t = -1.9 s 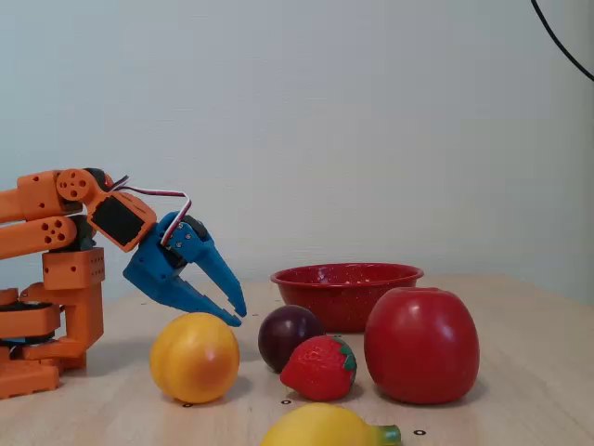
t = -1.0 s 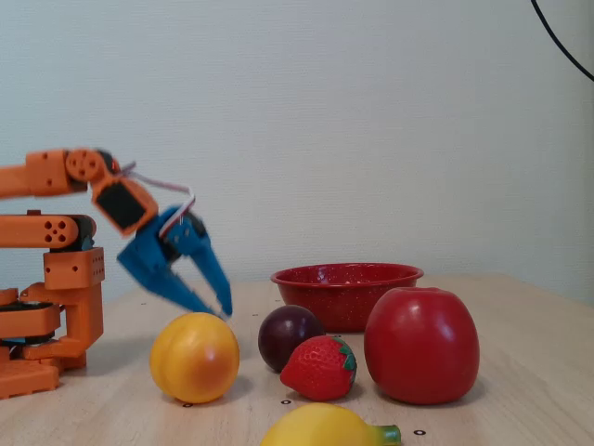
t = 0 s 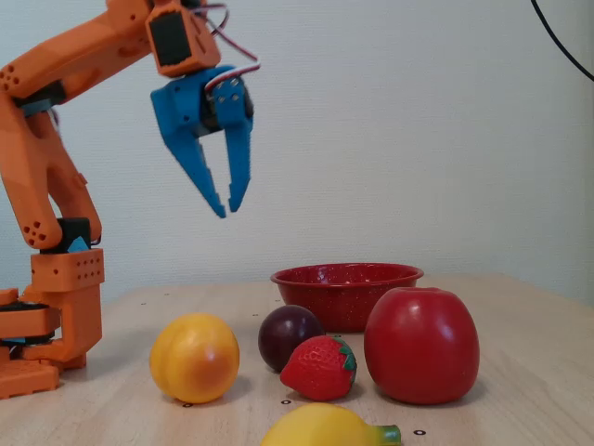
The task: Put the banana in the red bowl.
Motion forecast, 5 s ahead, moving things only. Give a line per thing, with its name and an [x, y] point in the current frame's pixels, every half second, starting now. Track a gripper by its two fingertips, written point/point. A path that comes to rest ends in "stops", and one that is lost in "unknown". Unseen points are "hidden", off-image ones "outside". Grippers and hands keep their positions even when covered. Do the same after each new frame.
yellow banana: [323, 435] [323, 435] [323, 435] [323, 435] [323, 435] [323, 435] [323, 435] [323, 435] [323, 435] [323, 435] [311, 438]
blue gripper: [223, 216]/[233, 210] [220, 265]/[233, 259] [217, 314]/[233, 308] [175, 385]/[316, 328] [149, 431]/[373, 348] [149, 437]/[390, 368] [149, 442]/[407, 388] [162, 444]/[429, 395] [186, 444]/[432, 421] [187, 444]/[420, 444] [188, 444]/[370, 444]

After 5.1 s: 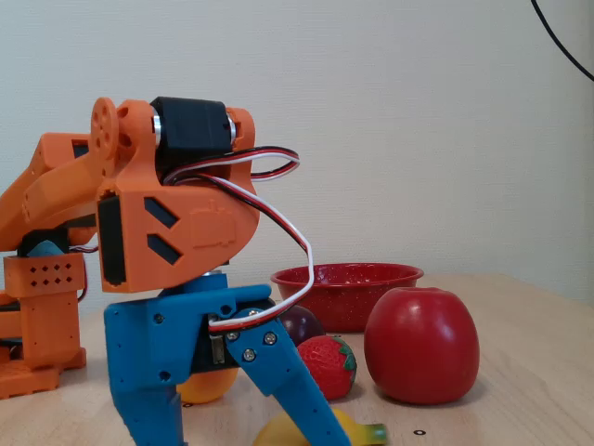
yellow banana: [309, 439] [274, 439] [251, 435] [215, 382] [267, 274] [299, 238] [322, 223] [330, 223] [314, 245] [299, 267] [296, 262]
blue gripper: [188, 444]/[360, 444] [199, 444]/[313, 444] [186, 444]/[292, 444] [158, 401]/[259, 391] [213, 303]/[303, 279] [254, 267]/[321, 245] [286, 250]/[328, 233] [307, 240]/[331, 229] [311, 242]/[326, 234] [315, 244]/[322, 239] [300, 232]/[307, 224]

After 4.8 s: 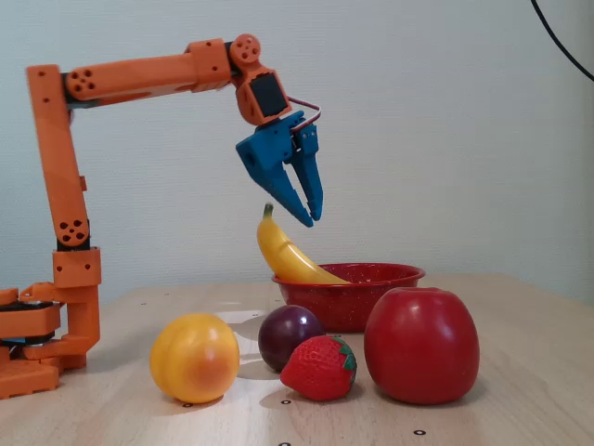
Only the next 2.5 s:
blue gripper: [310, 226]/[317, 219] [284, 242]/[291, 232] [262, 295]/[266, 283] [265, 292]/[267, 282] [238, 327]/[242, 318] [238, 327]/[242, 318]

